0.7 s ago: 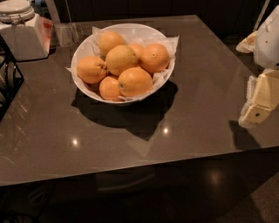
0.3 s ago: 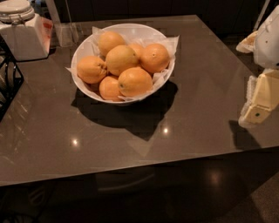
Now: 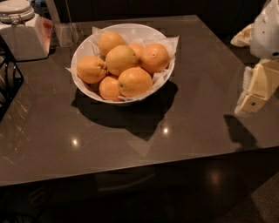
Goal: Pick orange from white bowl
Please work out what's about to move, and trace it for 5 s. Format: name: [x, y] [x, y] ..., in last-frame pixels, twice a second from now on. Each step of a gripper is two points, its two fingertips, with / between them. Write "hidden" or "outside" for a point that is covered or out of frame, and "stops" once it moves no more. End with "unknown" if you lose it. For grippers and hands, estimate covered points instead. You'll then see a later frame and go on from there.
robot gripper: [240, 115]/[232, 43] [217, 88]/[205, 29] [208, 76]/[196, 20] [201, 72]/[192, 18] [184, 72]/[174, 25] [176, 72]/[166, 27] [168, 73]/[160, 29] [164, 67]/[159, 31] [161, 66]/[157, 35] [159, 68]/[154, 39] [156, 72]/[150, 43]

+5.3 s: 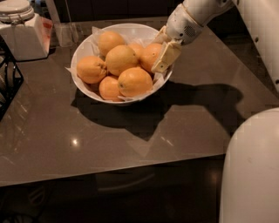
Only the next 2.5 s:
orange: [155, 58] [155, 58] [156, 57] [159, 56] [168, 54] [175, 52]
robot gripper: [155, 72]/[151, 46] [155, 72]/[154, 46] [157, 73]/[156, 45] [160, 73]/[159, 44] [166, 75]/[167, 39] [172, 78]/[174, 35]

